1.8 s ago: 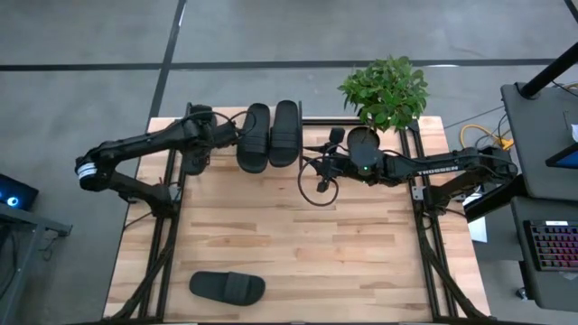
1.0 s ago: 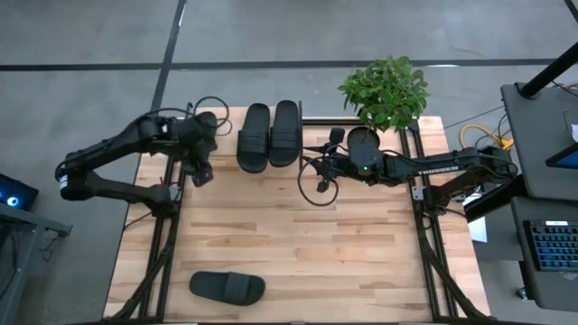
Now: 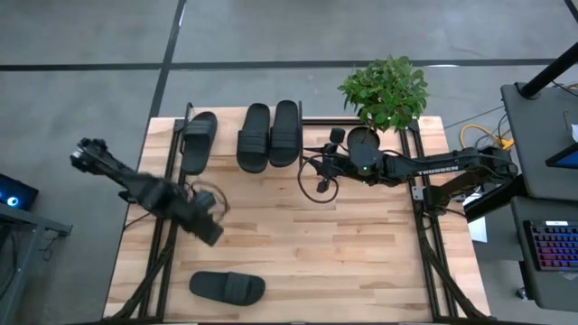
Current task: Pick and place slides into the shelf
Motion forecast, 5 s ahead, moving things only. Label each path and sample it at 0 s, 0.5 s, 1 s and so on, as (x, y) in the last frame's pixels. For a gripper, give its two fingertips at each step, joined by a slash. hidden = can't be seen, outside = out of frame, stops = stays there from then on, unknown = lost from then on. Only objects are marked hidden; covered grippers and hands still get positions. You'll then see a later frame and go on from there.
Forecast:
black slide sandal: (227, 288) (227, 288) (227, 288) (228, 289) (229, 287) (234, 277) (241, 255) (248, 241) (255, 239) (261, 237) (265, 232)
robot's left gripper: (206, 228)/(216, 235) (213, 265)/(224, 270) (222, 282)/(234, 287) (230, 288)/(241, 292) (240, 291)/(246, 294) (250, 280)/(250, 280) (253, 255)/(253, 255) (262, 247)/(262, 247) (269, 242)/(269, 242) (275, 239)/(275, 239) (278, 243)/(278, 243)
robot's right gripper: (302, 155)/(304, 149) (302, 156)/(304, 150) (302, 157)/(304, 151) (302, 157)/(304, 151) (302, 157)/(304, 151) (301, 163)/(302, 157) (307, 226)/(305, 222) (309, 241)/(305, 238) (303, 242)/(299, 241) (301, 243)/(296, 244) (298, 242)/(295, 242)

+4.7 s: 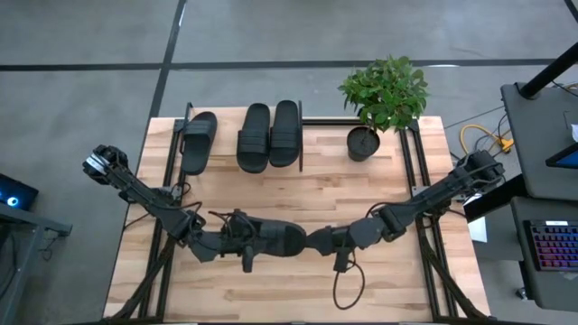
black slide sandal: (264, 236) (266, 230) (268, 225) (274, 220) (282, 215) (291, 210) (293, 219) stops
robot's left gripper: (276, 240)/(276, 240) (278, 244)/(278, 244) (276, 241)/(276, 249) (253, 221)/(251, 238) (243, 205)/(244, 220) (240, 196)/(242, 212) (246, 201)/(246, 218) (248, 203)/(249, 220) (247, 213)/(246, 230) (256, 215)/(256, 232) (256, 219)/(257, 224)
robot's right gripper: (300, 243)/(296, 244) (297, 242)/(296, 242) (298, 236)/(297, 236) (308, 222)/(308, 221) (326, 219)/(326, 217) (328, 221)/(327, 219) (331, 228)/(330, 226) (333, 233)/(333, 231) stops

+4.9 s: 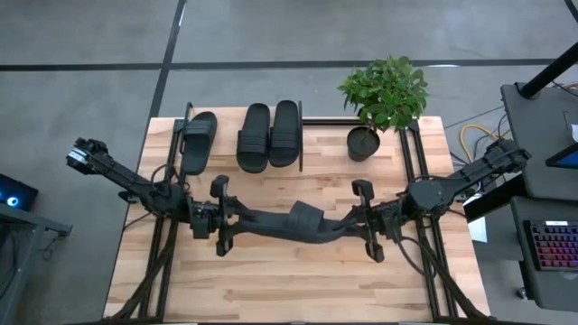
black slide sandal: (292, 224) (293, 223) (287, 195) (270, 154) (241, 138) (230, 126) (245, 148) (230, 136) (221, 134) stops
robot's left gripper: (256, 215)/(256, 225) (259, 218)/(259, 221) (252, 194)/(253, 197) (246, 166)/(247, 168) (233, 154)/(234, 156) (226, 146)/(228, 148) (232, 159)/(233, 161) (223, 150)/(224, 152) (215, 149)/(216, 151) (216, 149)/(216, 150) (220, 154)/(221, 155)
robot's right gripper: (333, 233)/(332, 231) (333, 233)/(333, 230) (327, 212)/(328, 195) (327, 204)/(329, 188) (326, 204)/(329, 189) (327, 201)/(330, 186) stops

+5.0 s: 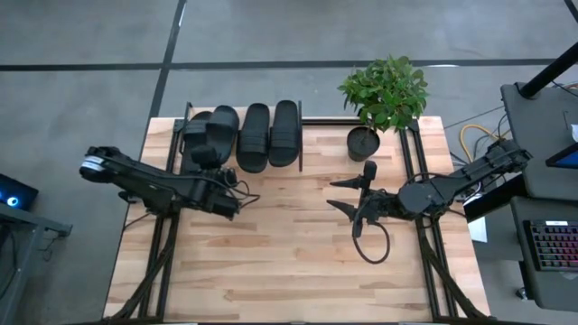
robot's left gripper: (220, 154)/(221, 155) (217, 161)/(219, 169) (217, 161)/(219, 170) (219, 163)/(221, 175) (225, 166)/(225, 180) (223, 137)/(223, 149) (225, 124)/(225, 136) (224, 122)/(224, 135) (226, 125)/(226, 128) stops

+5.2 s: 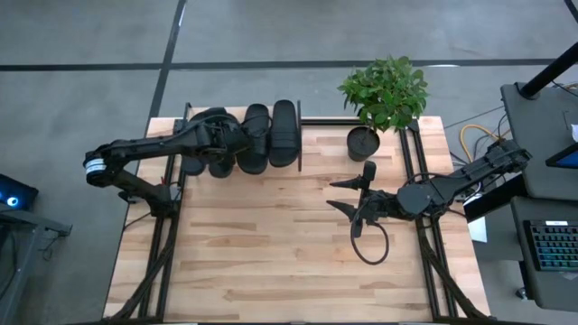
robot's left gripper: (226, 128)/(226, 129) (228, 127)/(230, 139) (245, 145)/(246, 160) (258, 162)/(258, 178) (249, 191)/(249, 192) (229, 190)/(229, 190) (218, 198)/(218, 198) (217, 187)/(217, 187) (224, 193)/(224, 193) stops
robot's right gripper: (326, 200)/(329, 185) (326, 200)/(329, 185) (326, 200)/(329, 185) (326, 200)/(329, 185) (326, 200)/(329, 185) (326, 200)/(329, 185) (326, 200)/(329, 185) (326, 200)/(329, 185) (326, 203)/(328, 188) (315, 219)/(316, 205) (308, 197)/(308, 196)

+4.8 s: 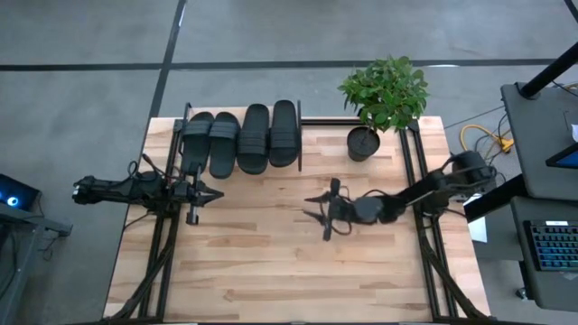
robot's right gripper: (302, 212)/(304, 202) (330, 191)/(330, 191) (352, 180)/(352, 180) (368, 180)/(368, 180) (366, 184)/(366, 184) (366, 186)/(366, 186) (366, 189)/(366, 189) stops

